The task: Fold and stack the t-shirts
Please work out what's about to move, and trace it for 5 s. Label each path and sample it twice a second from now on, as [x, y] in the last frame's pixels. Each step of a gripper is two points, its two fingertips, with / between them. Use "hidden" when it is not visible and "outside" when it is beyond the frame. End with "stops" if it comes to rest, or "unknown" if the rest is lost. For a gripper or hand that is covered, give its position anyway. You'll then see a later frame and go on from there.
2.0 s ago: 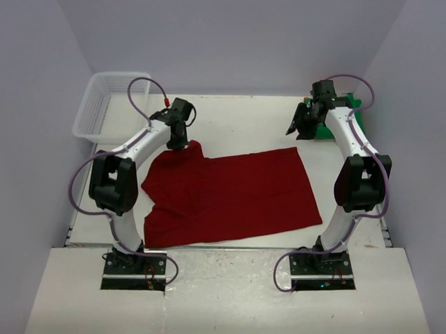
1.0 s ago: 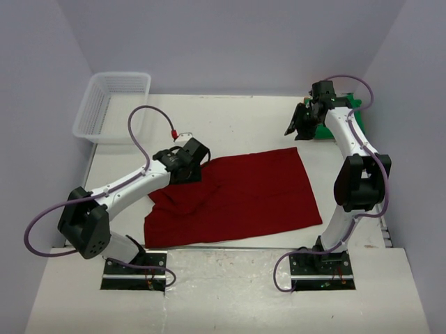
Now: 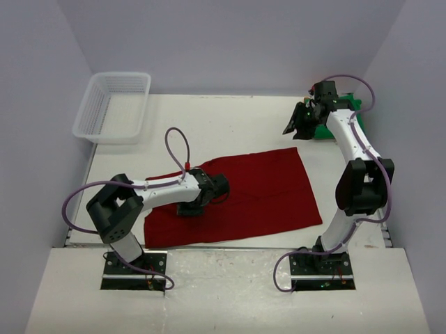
robot's left gripper: [179, 213]/[188, 213] [179, 210]/[186, 210] [183, 210]/[188, 210] [184, 212]/[188, 212] [186, 213]/[186, 213] [180, 175]/[180, 175] [179, 164]/[179, 164] [178, 171]/[178, 171] [183, 178]/[183, 178] stops
robot's right gripper: [285, 133]/[293, 138] [284, 133]/[292, 138] [284, 133]/[292, 138] [284, 133]/[292, 138] [284, 134]/[293, 138] [290, 137]/[299, 142] [296, 138]/[305, 142] [292, 141]/[301, 145] [286, 142]/[294, 146] [286, 151]/[294, 155] [290, 155]/[290, 155]

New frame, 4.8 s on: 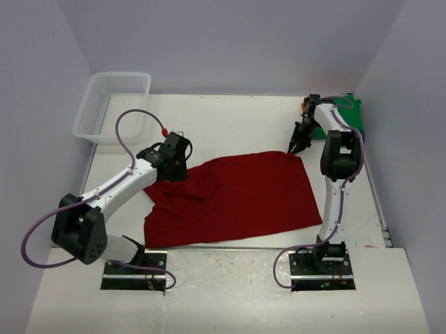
robot's left gripper: [183, 178]/[183, 178] [182, 183]/[182, 183] [178, 193]/[182, 193] [182, 191]/[193, 190] [195, 181]/[195, 181] [193, 188]/[193, 188] [196, 194]/[196, 194] [199, 191]/[199, 191] [192, 204]/[192, 204] [192, 193]/[194, 193] [179, 188]/[186, 188]
robot's right gripper: [289, 154]/[291, 155] [287, 143]/[287, 143] [282, 138]/[282, 138] [280, 139]/[280, 139] [279, 139]/[279, 139] [278, 140]/[278, 140] stops

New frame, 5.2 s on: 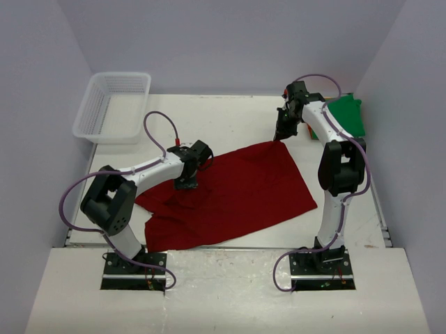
dark red t-shirt: [228, 198] [228, 198] [228, 198] [228, 197] [229, 194] [232, 187] [234, 185] [235, 177] [235, 170] stops
robot's left gripper: [180, 189]/[186, 188] [180, 193]/[187, 192] [182, 198]/[187, 197] [184, 194]/[184, 194] [196, 150]/[196, 150] [182, 128]/[182, 128] [175, 120]/[175, 120] [170, 105]/[170, 105] [175, 103]/[175, 103] [171, 99]/[171, 99] [171, 103]/[171, 103]
robot's right gripper: [275, 140]/[275, 140] [275, 140]/[275, 140] [275, 140]/[275, 140] [275, 140]/[275, 140] [284, 137]/[284, 137] [294, 133]/[294, 133] [296, 129]/[296, 129] [302, 126]/[302, 126] [302, 127]/[302, 127] [300, 118]/[300, 118] [299, 120]/[299, 120]

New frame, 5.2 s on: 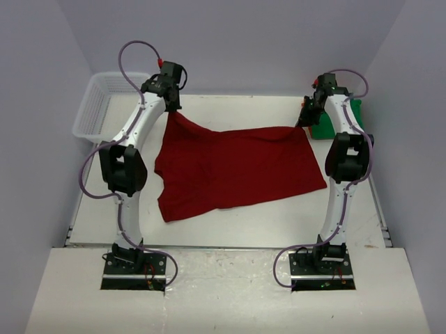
dark red t-shirt: [236, 167] [237, 172] [238, 177] [239, 179] stops
robot's left gripper: [170, 110]/[170, 110] [176, 122]/[176, 122] [167, 139]/[167, 139] [165, 156]/[165, 156] [168, 163]/[168, 163] [170, 167]/[170, 167] [169, 168]/[169, 168] [171, 167]/[171, 167] [171, 167]/[171, 167] [171, 166]/[171, 166] [171, 163]/[171, 163]
robot's right gripper: [297, 127]/[297, 127] [298, 129]/[298, 129] [304, 140]/[304, 140] [309, 144]/[309, 144] [306, 156]/[310, 157] [303, 146]/[308, 149] [300, 157]/[307, 160] [307, 154]/[312, 160] [300, 158]/[302, 166] [306, 162]/[308, 169] [307, 166]/[308, 170]

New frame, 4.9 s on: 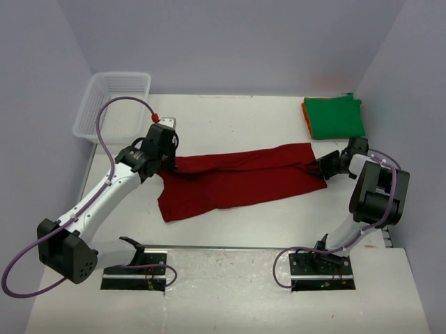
robot's left gripper: [171, 163]/[171, 163] [172, 160]/[172, 160] [175, 160]/[175, 160] [177, 161]/[177, 161] [176, 170]/[176, 170] [177, 187]/[177, 187] [176, 198]/[177, 197] [170, 187]/[185, 184] [185, 165]/[197, 164] [189, 168]/[200, 167] [193, 172]/[195, 172]
robot's right gripper: [306, 165]/[308, 171] [307, 166]/[308, 170] [309, 167]/[309, 168] [311, 165]/[311, 165] [322, 142]/[322, 142] [308, 140]/[308, 140] [303, 139]/[303, 139] [279, 133]/[279, 133] [277, 136]/[277, 136] stops

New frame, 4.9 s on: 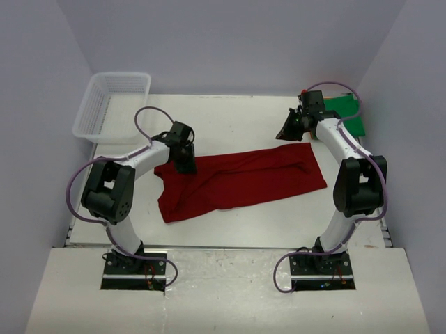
robot's left gripper: [192, 173]/[196, 172] [197, 174]/[197, 174] [203, 205]/[210, 205] [207, 165]/[207, 165] [194, 172]/[194, 172] [185, 172]/[185, 172] [185, 167]/[185, 167] [197, 144]/[197, 144] [205, 120]/[205, 120] [184, 131]/[184, 131] [179, 154]/[179, 154]
robot's right gripper: [277, 137]/[277, 137] [275, 138]/[275, 138] [272, 141]/[272, 141] [265, 147]/[265, 147] [251, 175]/[251, 175] [245, 187]/[245, 187] [237, 195]/[237, 195] [216, 198]/[216, 198] [218, 180]/[218, 180] [253, 182]/[253, 182] [264, 204]/[264, 204]

